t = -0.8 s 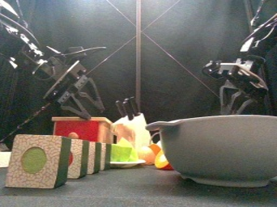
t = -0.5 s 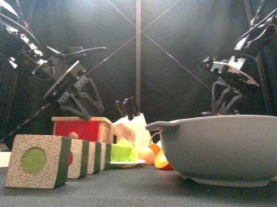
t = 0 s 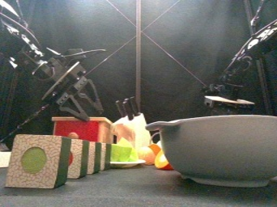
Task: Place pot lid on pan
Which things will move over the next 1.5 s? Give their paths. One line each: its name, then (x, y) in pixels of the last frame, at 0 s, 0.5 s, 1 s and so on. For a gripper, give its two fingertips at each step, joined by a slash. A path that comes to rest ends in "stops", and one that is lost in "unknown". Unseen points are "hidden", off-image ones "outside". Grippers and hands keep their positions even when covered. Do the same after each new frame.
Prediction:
left gripper: (88, 120)/(102, 112) (86, 121)/(100, 114) (84, 123)/(98, 116) (82, 124)/(96, 117)
right gripper: (211, 141)/(217, 142) (211, 144)/(218, 145) (211, 147)/(219, 147) (211, 149)/(221, 150)

